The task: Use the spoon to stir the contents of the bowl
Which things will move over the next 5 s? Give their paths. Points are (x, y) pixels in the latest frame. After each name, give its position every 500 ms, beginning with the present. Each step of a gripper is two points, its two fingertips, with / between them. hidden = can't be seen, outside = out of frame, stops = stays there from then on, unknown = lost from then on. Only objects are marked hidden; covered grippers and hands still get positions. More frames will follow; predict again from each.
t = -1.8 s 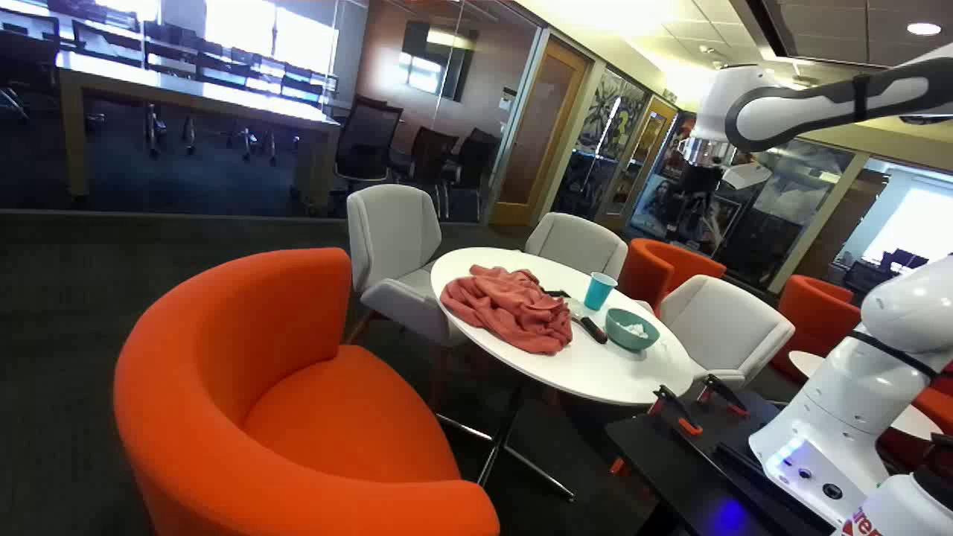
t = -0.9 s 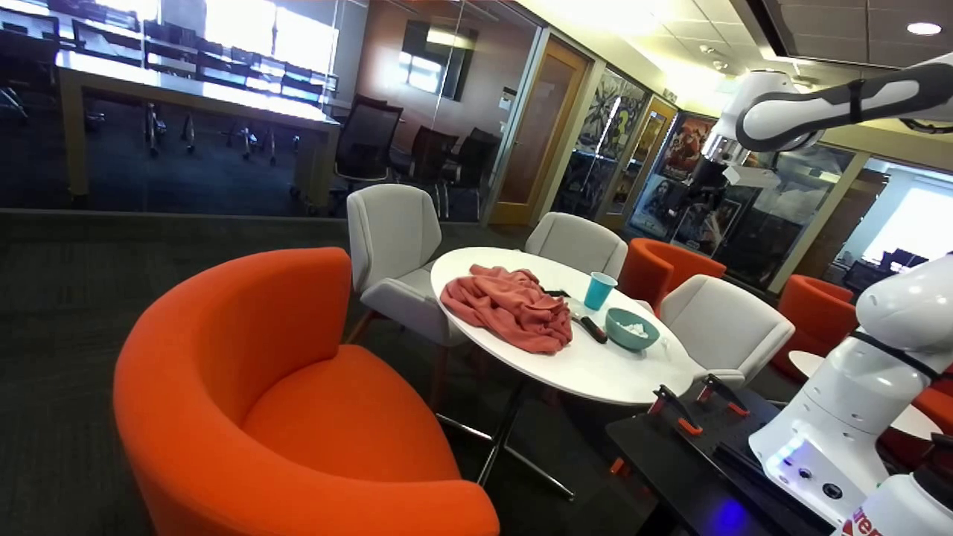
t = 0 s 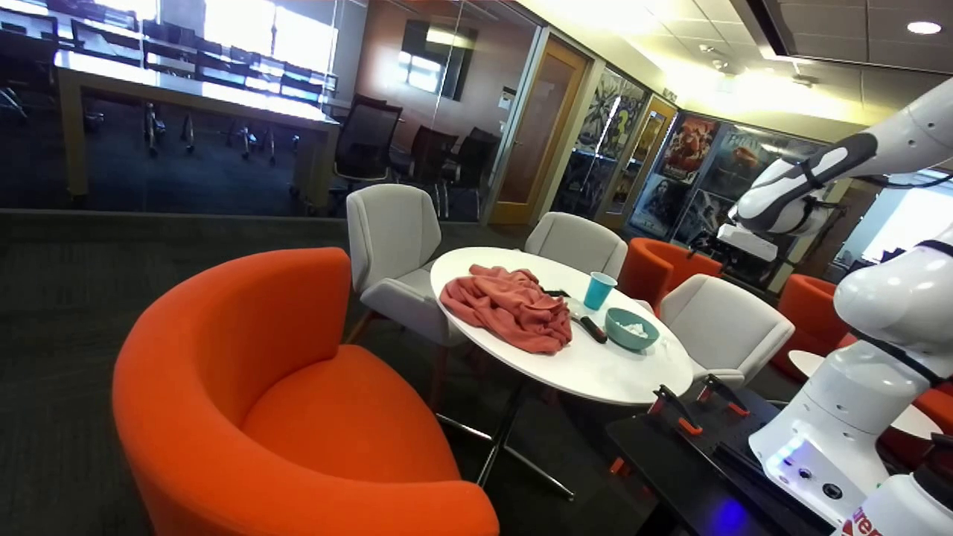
white plastic spoon: (664, 345) (664, 345) (664, 345) (664, 345) (664, 345) (664, 345) (664, 345) (664, 345) (664, 345) (667, 344) (681, 337)
gripper: (717, 269)/(689, 257) (718, 304)/(690, 290) (715, 308)/(686, 294) (707, 332)/(678, 320) (703, 344)/(674, 333) (696, 351)/(669, 340) (689, 355)/(668, 347) (683, 357)/(663, 349) (670, 353)/(663, 351) (669, 353)/(665, 352) (689, 344)/(686, 343)

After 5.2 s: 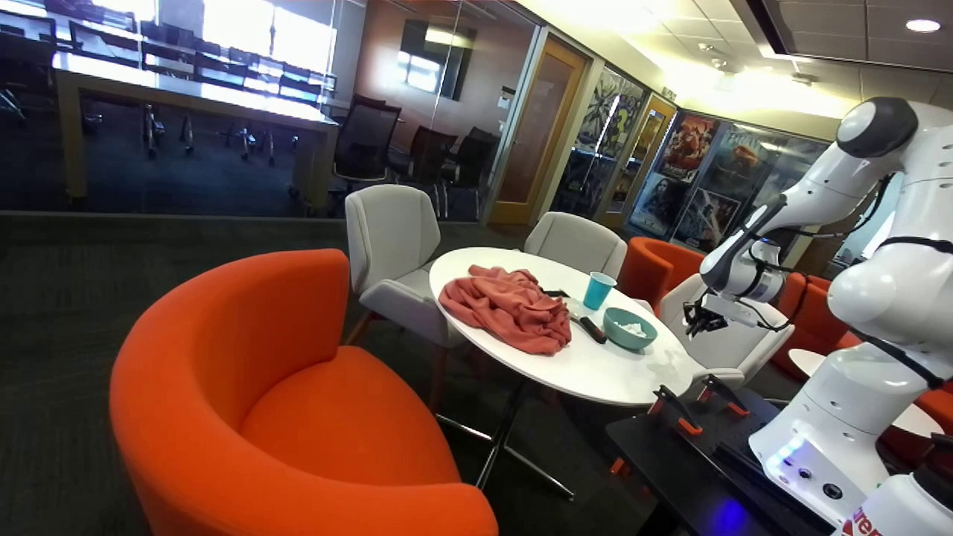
white plastic spoon: (686, 328) (695, 316) (699, 310) (704, 306) (720, 295) (715, 289) (711, 294) (701, 286) (678, 280) (663, 291) (655, 306)
gripper: (692, 335)/(688, 334) (698, 318)/(695, 317) (709, 317)/(706, 317) (708, 319)/(705, 319) (733, 299)/(732, 300) (727, 286)/(727, 288) (721, 293)/(721, 294) (712, 281)/(713, 283) (686, 270)/(688, 272) (669, 282)/(671, 283) (661, 298)/(664, 300)

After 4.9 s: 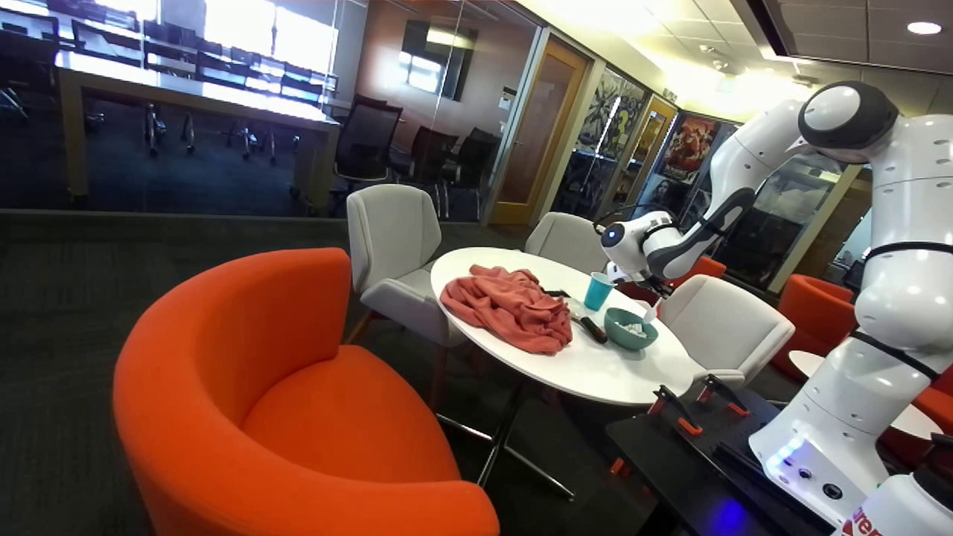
white plastic spoon: (655, 305) (653, 307) (647, 317) (649, 327) (651, 329) (645, 322) (638, 315) (632, 315) (628, 317) (637, 319) (645, 321)
gripper: (662, 296)/(665, 297) (661, 298)/(664, 300) (656, 306)/(658, 307) (655, 318)/(658, 320) (661, 320)/(663, 322) (657, 313)/(659, 315) (649, 306)/(650, 308) (635, 308)/(637, 310) (632, 312)/(634, 313) (644, 319)/(646, 321) (657, 317)/(659, 318)

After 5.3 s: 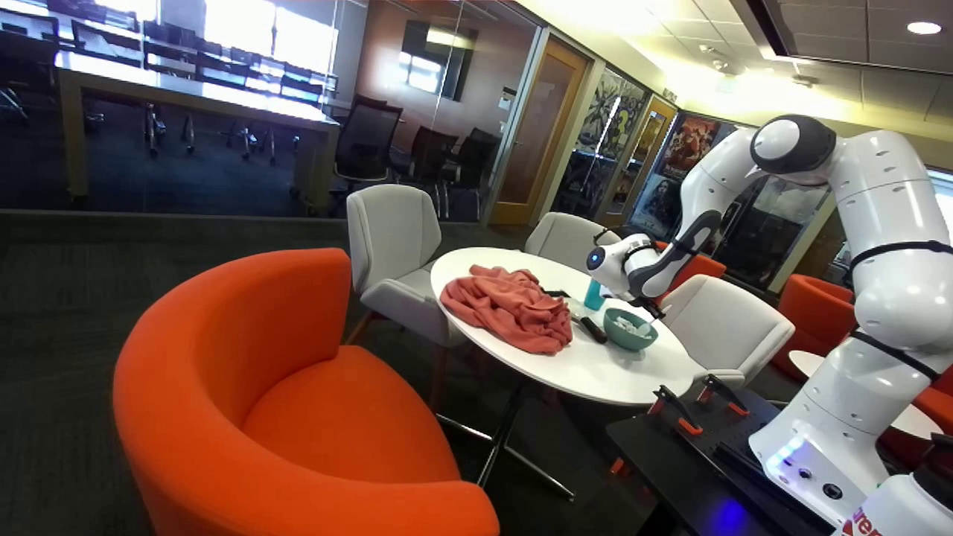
white plastic spoon: (651, 322) (646, 317) (643, 308) (637, 313) (629, 315) (622, 316) (626, 315) (642, 313) (658, 311) (665, 315) (660, 326)
teal bowl with white contents: (630, 331) (630, 331) (630, 331) (630, 331) (629, 327) (619, 320) (610, 316) stops
gripper: (659, 314)/(661, 316) (657, 309)/(659, 312) (654, 302)/(655, 304) (648, 306)/(649, 308) (637, 309)/(639, 312) (624, 309)/(626, 311) (632, 308)/(634, 310) (647, 300)/(649, 303) (664, 299)/(666, 302) (681, 312)/(682, 314) (671, 322)/(673, 324)

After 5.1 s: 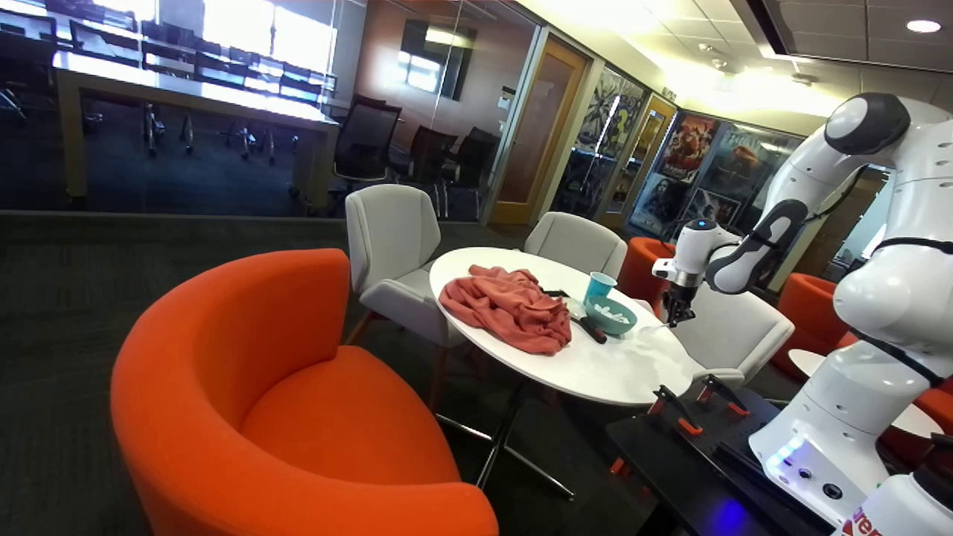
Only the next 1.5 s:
white plastic spoon: (660, 328) (655, 350) (658, 361) (658, 362)
gripper: (669, 323)/(671, 326) (659, 346)/(662, 348) (664, 344)/(676, 350) (663, 321)/(691, 333)

